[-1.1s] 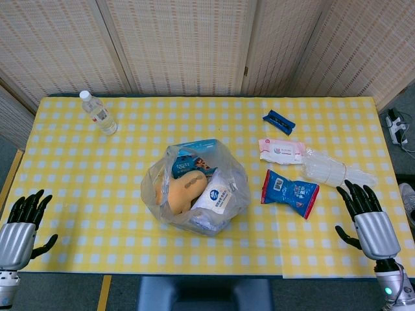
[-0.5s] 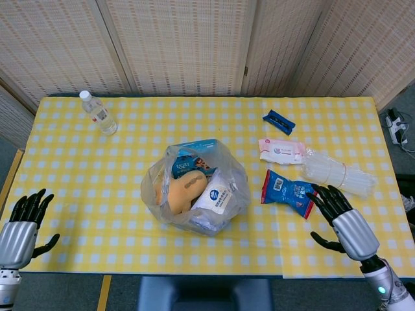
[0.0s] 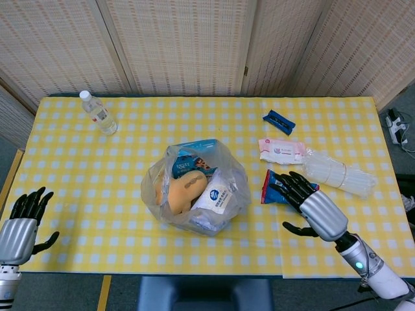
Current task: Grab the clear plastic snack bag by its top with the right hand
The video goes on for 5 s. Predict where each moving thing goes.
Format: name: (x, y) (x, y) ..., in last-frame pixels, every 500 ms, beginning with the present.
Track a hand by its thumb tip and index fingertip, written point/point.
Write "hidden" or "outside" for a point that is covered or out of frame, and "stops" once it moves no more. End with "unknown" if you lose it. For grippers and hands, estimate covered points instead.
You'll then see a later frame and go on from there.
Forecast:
left hand: (58, 233)/(52, 193) (55, 232)/(49, 192) (54, 232)/(47, 192) (53, 232)/(45, 191) (52, 232)/(44, 191) (52, 231)/(43, 191) (51, 232)/(42, 191) (49, 232)/(40, 191) (47, 233)/(37, 191) (45, 232)/(33, 191) (44, 232)/(31, 190)
right hand: (284, 224)/(270, 185) (261, 229)/(243, 190) (244, 227)/(225, 186) (228, 228)/(207, 185) (219, 230)/(198, 184) (211, 230)/(189, 184) (202, 230)/(178, 186) (192, 231)/(167, 187) (180, 230)/(156, 185) (169, 229)/(146, 182) (161, 228)/(138, 178)

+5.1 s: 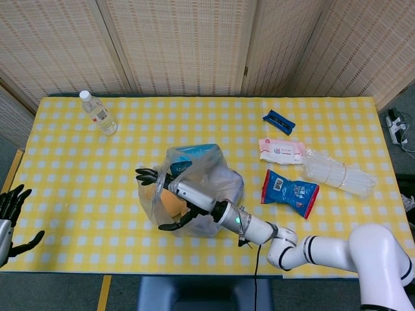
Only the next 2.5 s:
clear plastic snack bag: (192, 190) (190, 192) (186, 192) (186, 191) (181, 193) (168, 200)
left hand: (43, 232)/(30, 190) (42, 231)/(29, 190) (38, 232)/(23, 190) (36, 232)/(20, 190) (39, 233)/(24, 191) (43, 234)/(30, 192)
right hand: (160, 227)/(137, 178) (148, 220)/(128, 160) (129, 214)/(109, 157) (132, 190)/(129, 172) (139, 166)/(158, 183) (141, 157)/(166, 179)

